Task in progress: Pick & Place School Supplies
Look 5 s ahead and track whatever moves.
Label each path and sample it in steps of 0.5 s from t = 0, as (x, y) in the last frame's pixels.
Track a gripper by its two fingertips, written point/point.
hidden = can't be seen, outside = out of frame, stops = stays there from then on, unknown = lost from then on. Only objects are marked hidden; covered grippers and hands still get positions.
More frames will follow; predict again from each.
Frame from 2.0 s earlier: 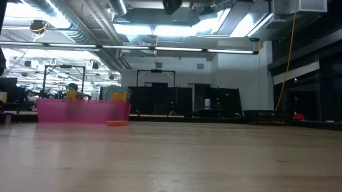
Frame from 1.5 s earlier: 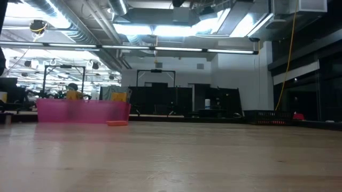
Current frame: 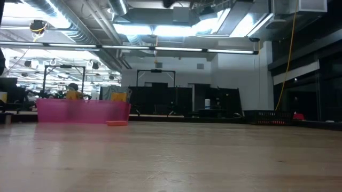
orange eraser: hidden hidden hidden (264, 92) (266, 109) (266, 121) stops
orange eraser: (117, 123) (117, 123) (117, 123) (117, 123) (117, 123) (117, 123) (117, 123) (117, 123) (120, 120) (137, 105) (153, 90)
robot's left gripper: outside outside outside outside outside (97, 37)/(103, 36) (108, 94)/(119, 95) (115, 99)/(125, 100) (111, 114)/(119, 118) (116, 123)/(124, 126) (132, 120)/(135, 120)
robot's right gripper: outside (245, 31)/(246, 32) (263, 62)/(264, 63) (262, 91)/(263, 91) (262, 100)/(269, 98) (221, 49)/(228, 55) (228, 11)/(234, 23) (230, 4)/(237, 17) outside/(237, 12) outside/(236, 10) outside/(235, 8)

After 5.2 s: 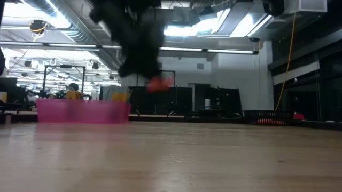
orange eraser: (160, 84) (183, 35) (195, 14) (197, 12) (197, 11) (194, 8) (212, 45) (247, 71) (256, 85) (258, 99) (261, 110)
robot's left gripper: (155, 91)/(158, 88) (180, 32)/(182, 27) (195, 18)/(197, 14) (195, 17)/(197, 13) (195, 16)/(197, 12) (186, 20)/(190, 15) (153, 19)/(158, 16) (117, 29)/(124, 26) (116, 24)/(123, 19) (111, 20)/(118, 15) (107, 28)/(112, 24)
robot's right gripper: outside outside outside/(215, 10) outside/(200, 12) (196, 1)/(198, 7) outside/(195, 2) (206, 31)/(207, 32) (246, 66)/(247, 66) (267, 80)/(268, 80) (258, 94)/(259, 94) (257, 93)/(266, 95)

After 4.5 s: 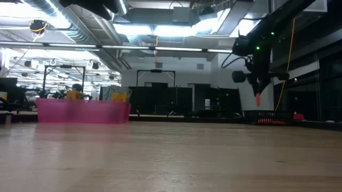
orange eraser: (258, 99) (261, 110) (264, 121) stops
robot's left gripper: (111, 20)/(118, 15) (107, 28)/(112, 24) (127, 18)/(127, 11) (117, 43)/(116, 40) (96, 60)/(94, 58) (92, 53)/(92, 53) stops
robot's right gripper: (258, 94)/(259, 94) (257, 93)/(266, 95) (251, 34)/(257, 44) (265, 5)/(268, 19) outside/(267, 4) outside outside outside/(242, 5) outside (260, 8)/(253, 24) (271, 16)/(264, 28)

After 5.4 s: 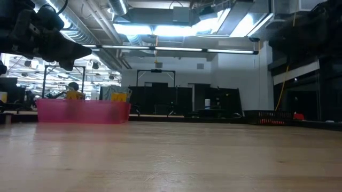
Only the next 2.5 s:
robot's right gripper: (279, 29)/(269, 40) (284, 25)/(273, 41) stops

